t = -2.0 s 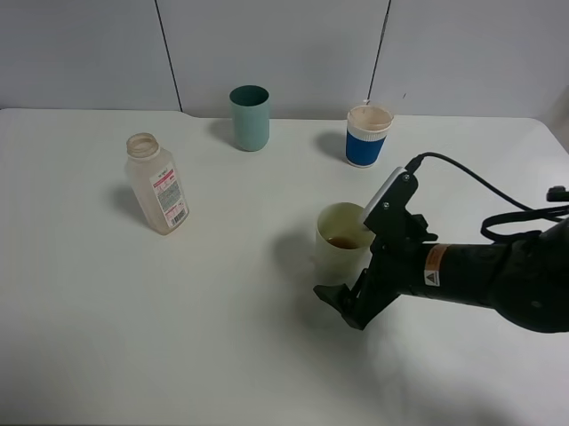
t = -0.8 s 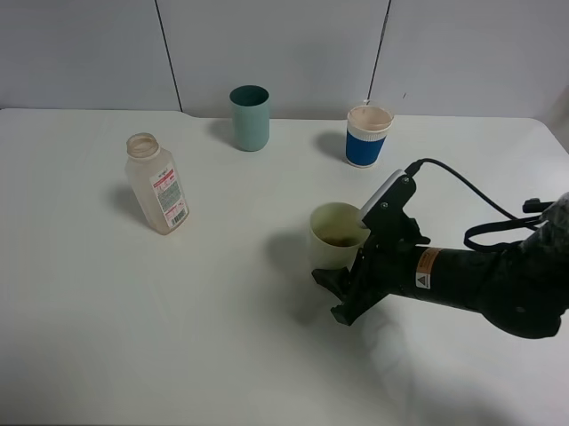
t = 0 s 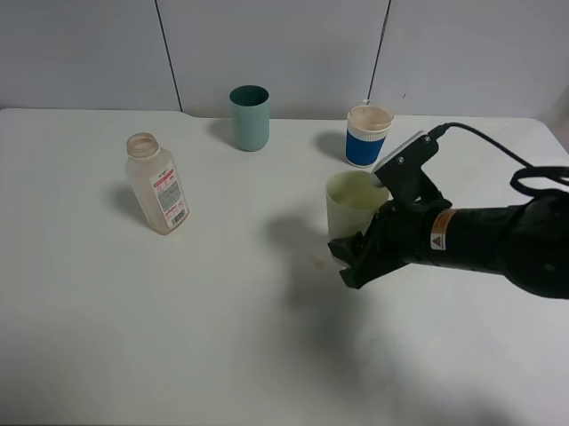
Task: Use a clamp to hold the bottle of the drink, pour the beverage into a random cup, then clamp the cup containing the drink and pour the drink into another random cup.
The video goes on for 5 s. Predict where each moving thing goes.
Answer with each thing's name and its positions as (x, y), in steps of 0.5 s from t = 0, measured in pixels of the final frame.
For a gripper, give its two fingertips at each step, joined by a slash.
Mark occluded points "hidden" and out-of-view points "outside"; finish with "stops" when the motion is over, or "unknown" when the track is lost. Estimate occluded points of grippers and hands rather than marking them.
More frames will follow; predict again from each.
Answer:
pale green plastic cup: (354, 217) (356, 158) (406, 129) (449, 101) (460, 73) (445, 76) (436, 72) (428, 68) (430, 65) (432, 62) (434, 58)
black robot gripper: (329, 245)/(358, 222) (326, 184)/(359, 166) (365, 153)/(401, 137) (400, 122)/(438, 109) (408, 94)/(446, 83) (394, 103)/(431, 89) (389, 109)/(424, 92) (384, 116)/(418, 94) (394, 118)/(422, 95) (403, 121)/(427, 95) (413, 122)/(431, 95)

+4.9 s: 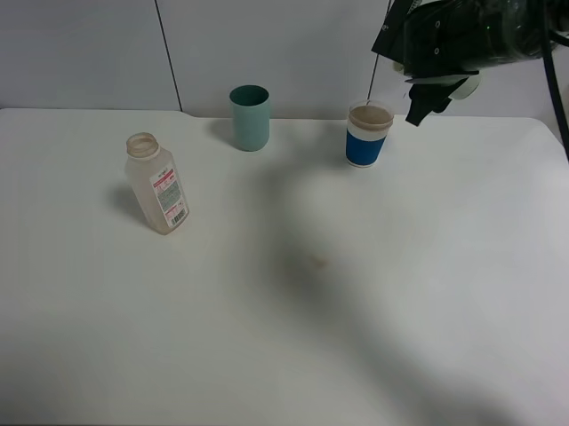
pale green plastic cup: (434, 59) (436, 54) (438, 50) (438, 48) (439, 44) (439, 38) (437, 33) (437, 32) (434, 37) (418, 65) (368, 80)
black robot gripper: (412, 122)/(430, 96) (419, 119)/(435, 93) (425, 118)/(438, 89) (428, 116)/(440, 87) (432, 112)/(442, 83) (436, 104)/(444, 76) (438, 98)/(444, 70) (438, 97)/(444, 69) (424, 100)/(436, 73) (382, 114)/(414, 92) (328, 123)/(368, 103)

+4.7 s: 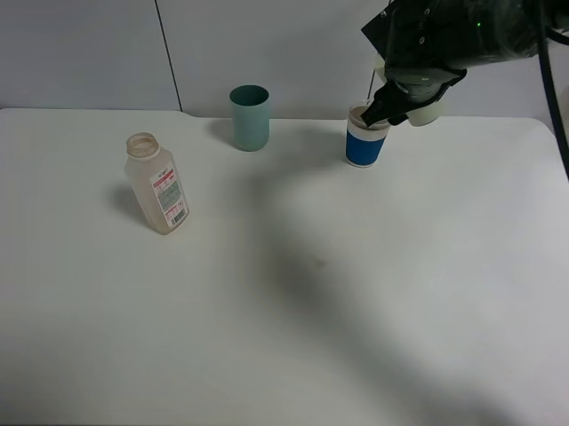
pale green plastic cup: (412, 78) (334, 81) (298, 101) (310, 142) (304, 172) (302, 183) (301, 187) stops
black robot gripper: (364, 121)/(405, 100) (301, 125)/(339, 105) (273, 138)/(309, 121) (285, 168)/(317, 153) (282, 194)/(312, 178) (283, 204)/(312, 187) (283, 208)/(312, 190) (273, 215)/(317, 182) (315, 185)/(351, 154) (363, 149)/(390, 124) (412, 114)/(429, 94)

